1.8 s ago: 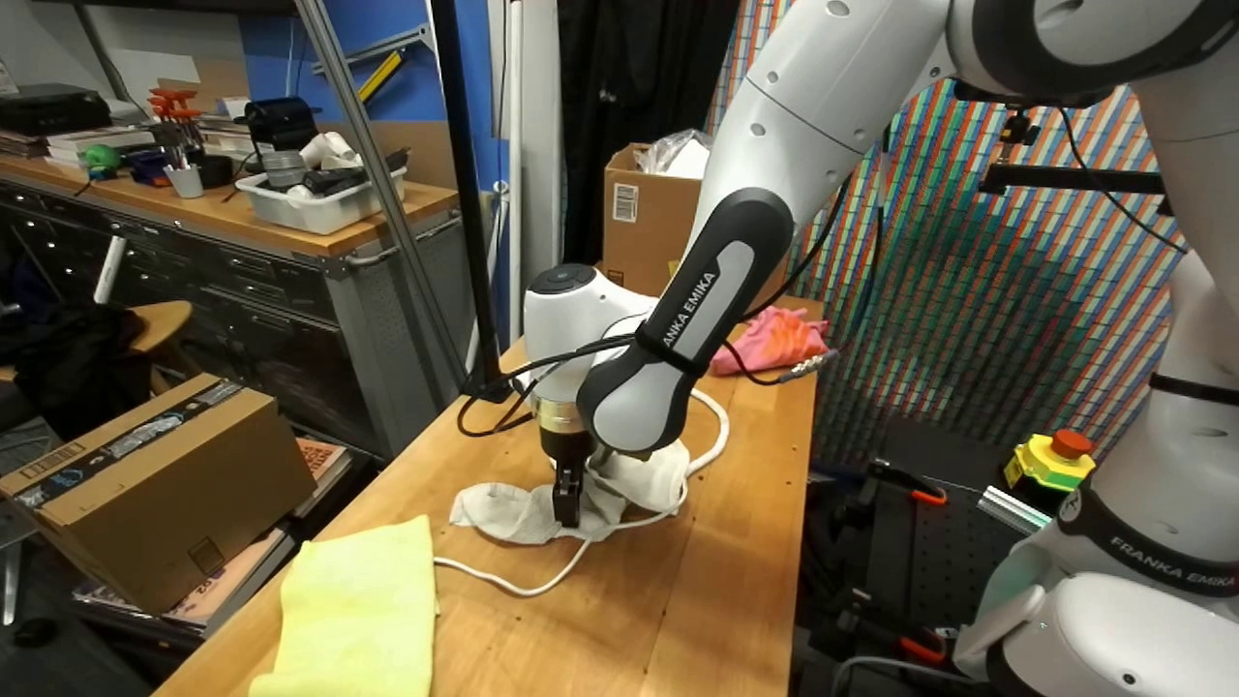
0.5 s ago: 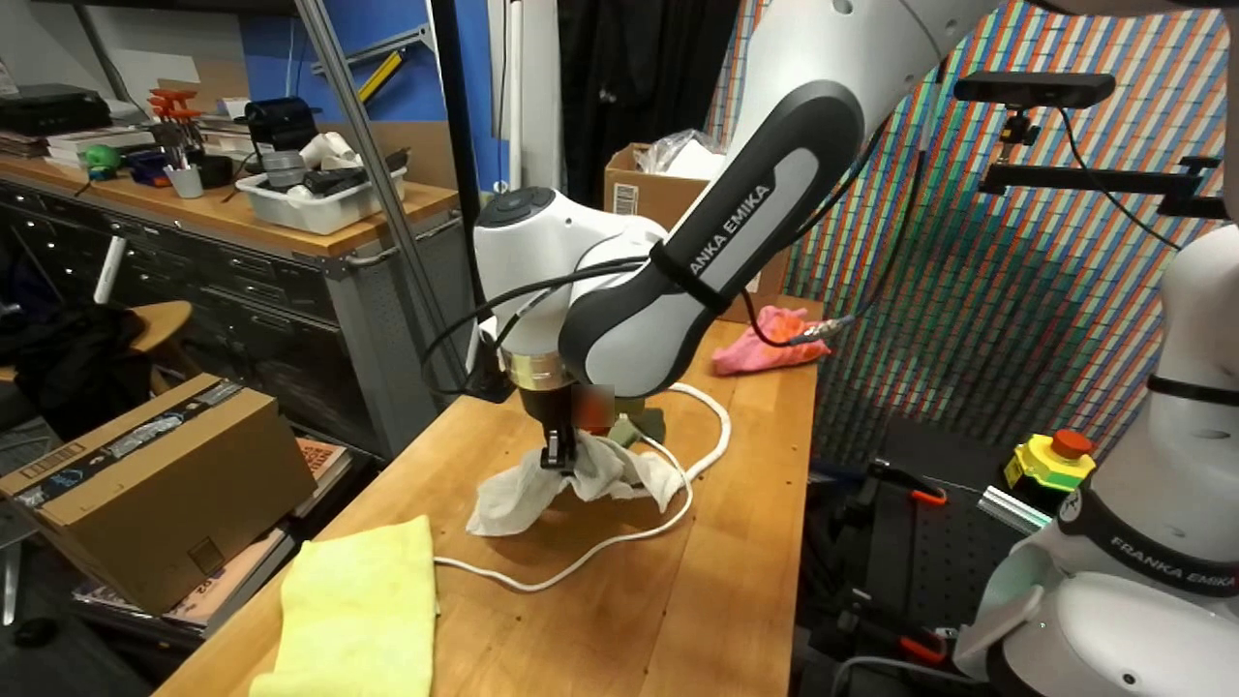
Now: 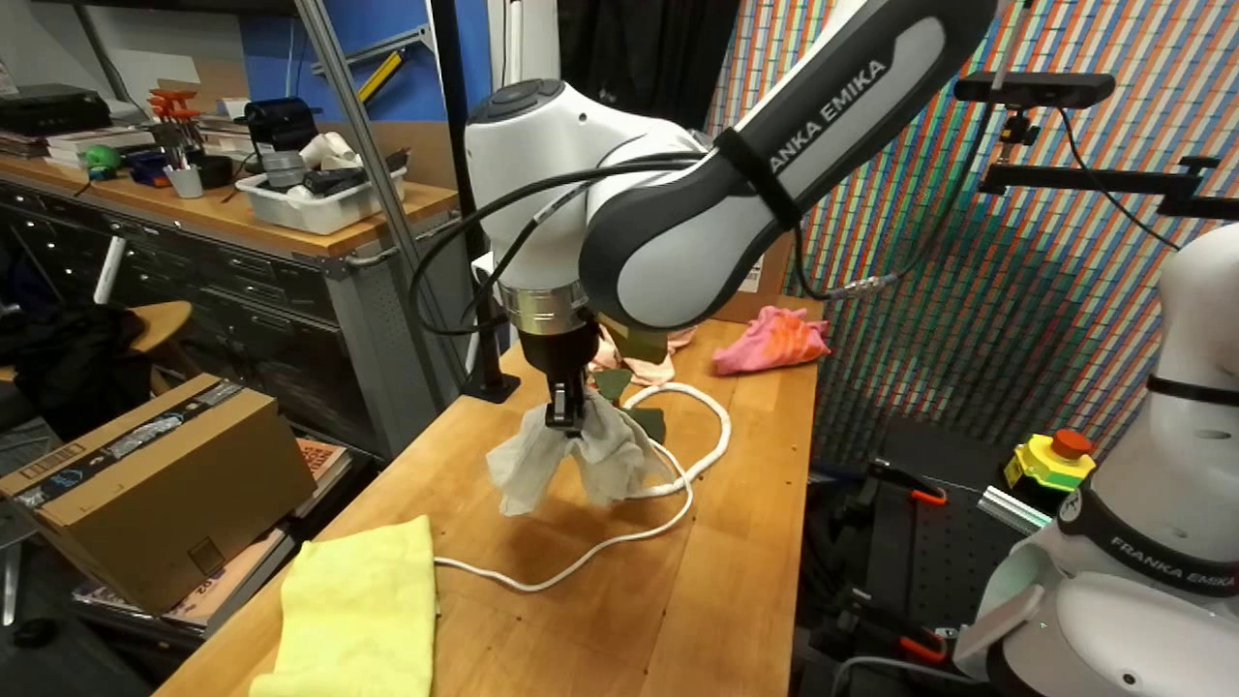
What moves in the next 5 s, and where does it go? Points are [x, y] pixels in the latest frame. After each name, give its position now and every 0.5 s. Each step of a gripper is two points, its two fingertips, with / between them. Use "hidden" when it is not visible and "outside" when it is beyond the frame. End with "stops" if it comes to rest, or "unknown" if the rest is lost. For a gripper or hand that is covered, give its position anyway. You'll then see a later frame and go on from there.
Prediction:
white cloth: [567, 453] [635, 532] [703, 611] hidden hidden hidden hidden hidden hidden hidden hidden
gripper: [576, 422]/[575, 432] [652, 458]/[654, 470] [713, 543]/[719, 557] [720, 657]/[726, 674] outside outside outside [615, 588]/[612, 671] [595, 472]/[584, 532] [573, 396]/[557, 445] [575, 367]/[559, 410]

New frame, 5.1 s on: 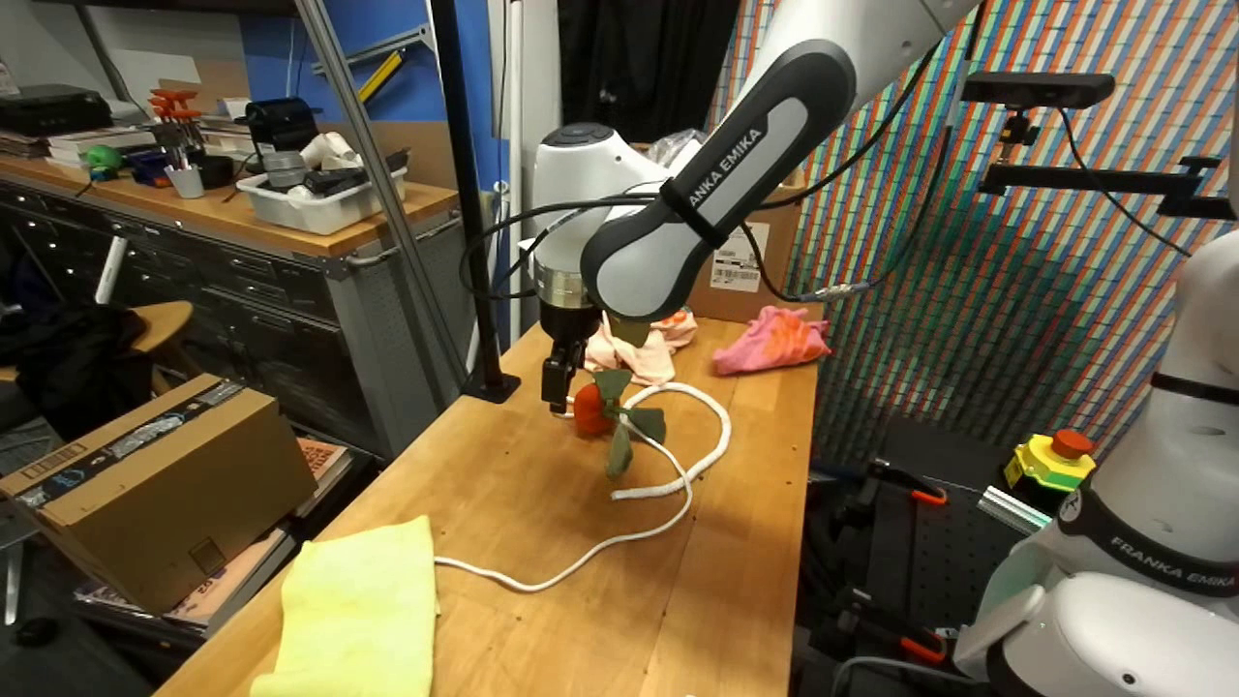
red plush radish with green leaves: [616, 418] [616, 418] [616, 418] [616, 418] [621, 418] [618, 420] [591, 430] [551, 440] [511, 440] [487, 451] [484, 455]
gripper: [576, 367]/[560, 409] [580, 377]/[563, 416] [589, 378]/[572, 415] [596, 384]/[580, 420] [595, 395]/[587, 413] [590, 406]/[588, 411] [559, 417]/[557, 422] [522, 421]/[519, 426] [486, 417]/[482, 422] [455, 421]/[450, 426] [456, 427]/[450, 434]

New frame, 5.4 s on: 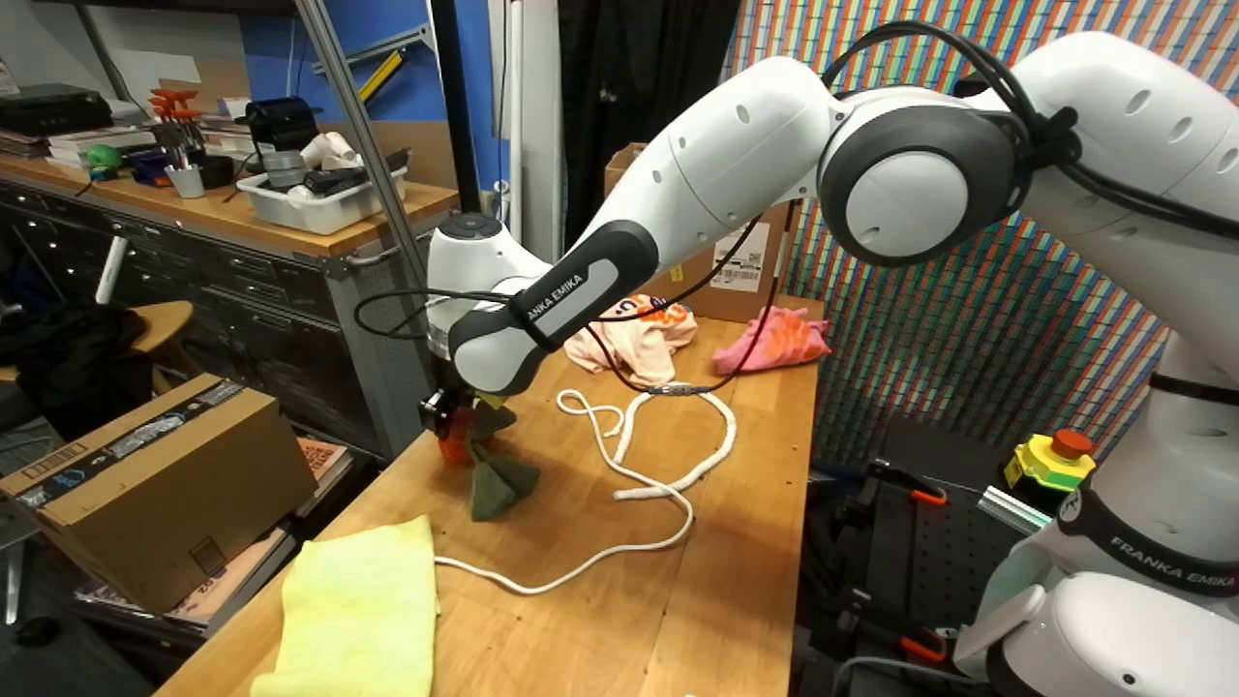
gripper: [465, 412]/[444, 435] [467, 383]/[434, 418] [491, 359]/[458, 393] [563, 347]/[533, 379] [630, 358]/[602, 387] [681, 376]/[653, 400] [715, 399]/[685, 418] [736, 413]/[705, 430] [754, 423]/[723, 439] [770, 432]/[738, 445] [772, 435]/[739, 447]

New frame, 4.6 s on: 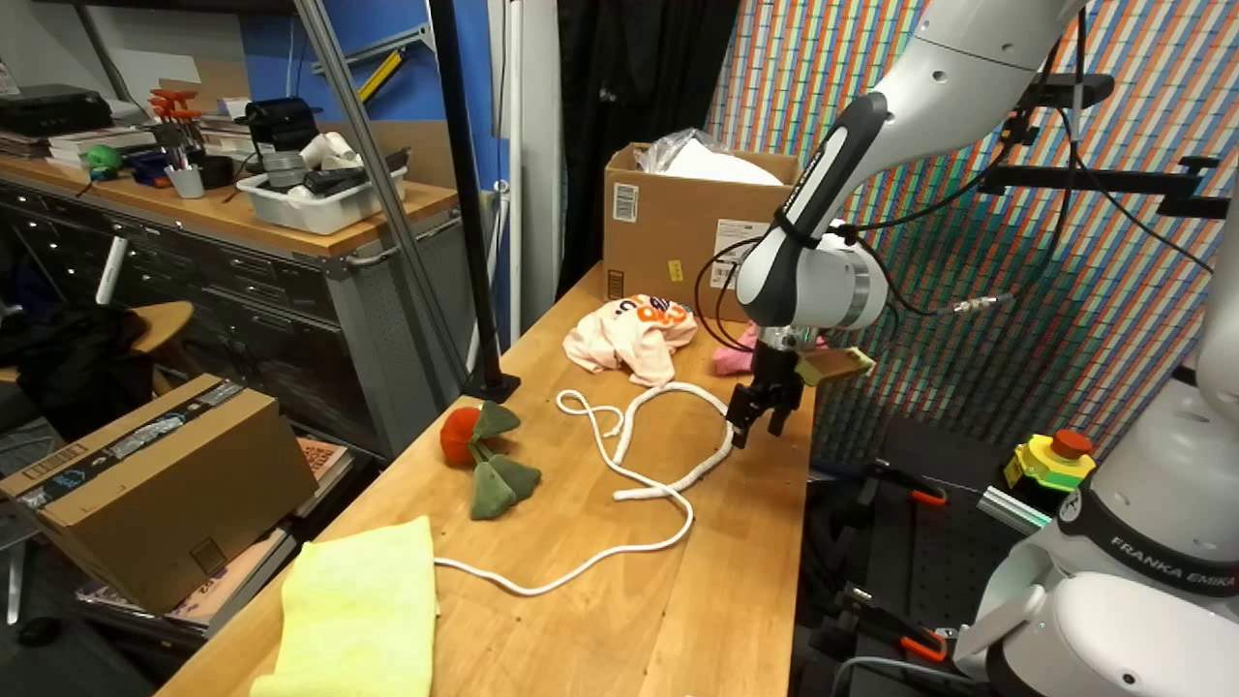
short thick white rope: [679, 440] [679, 440] [679, 440] [679, 440] [679, 440] [681, 440] [703, 439] [726, 438] [737, 436] stops
gripper: [772, 433]/[740, 446] [768, 434]/[735, 446] [753, 424]/[719, 440] [752, 421]/[716, 438] [755, 418]/[717, 432] [767, 416]/[728, 429] [786, 420]/[746, 432] [823, 415]/[781, 426] [835, 404]/[792, 416] [820, 380]/[778, 395] [761, 370]/[727, 393]

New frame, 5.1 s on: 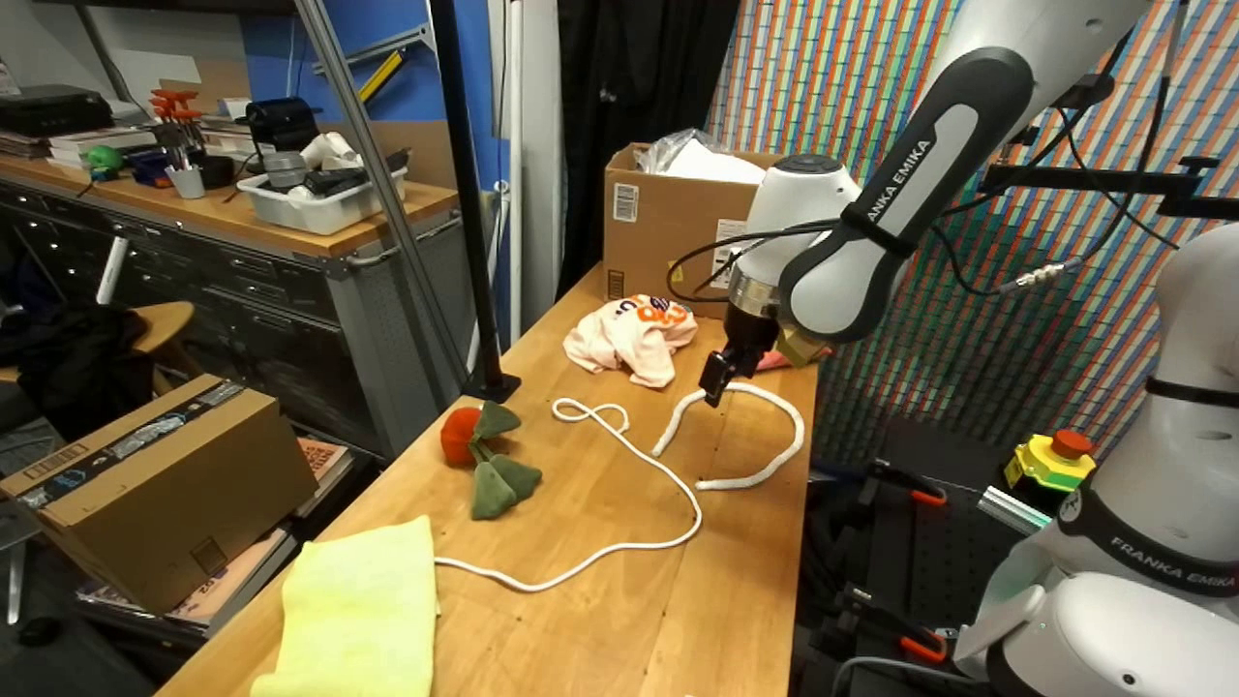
gripper: [745, 374]/[713, 402] [698, 423]/[677, 465] [662, 465]/[653, 521] [604, 473]/[602, 533] [562, 485]/[563, 545] [546, 519]/[549, 581] [530, 540]/[532, 603] [517, 552]/[519, 615] [513, 554]/[514, 616] [508, 565]/[508, 593] [519, 568]/[519, 571]

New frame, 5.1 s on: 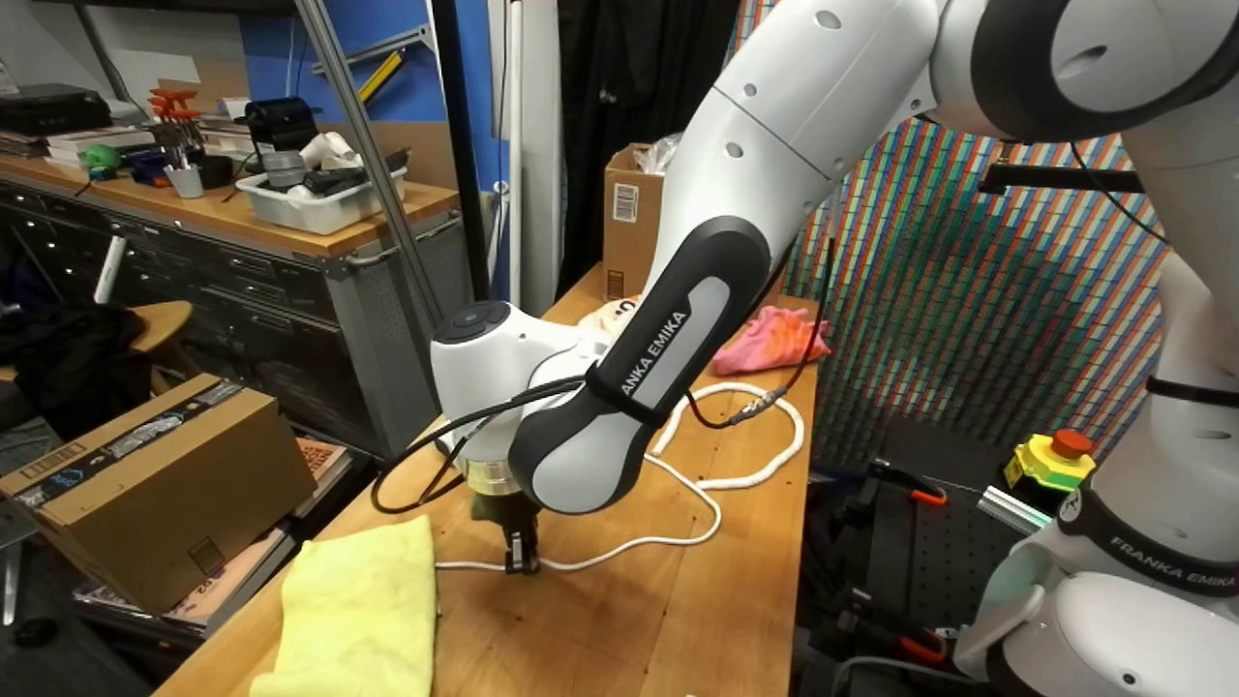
long thin white rope: [594, 501] [605, 500] [612, 503] [618, 507] [630, 507] [647, 509] [655, 513] stops
gripper: [532, 564]/[532, 568] [583, 540]/[583, 544] [607, 540]/[606, 544] [646, 560]/[644, 563] [686, 560]/[684, 564] [723, 564]/[721, 567] [744, 578]/[743, 582] [734, 556]/[719, 582] [702, 505]/[678, 548] [669, 461]/[646, 498] [653, 440]/[630, 471]

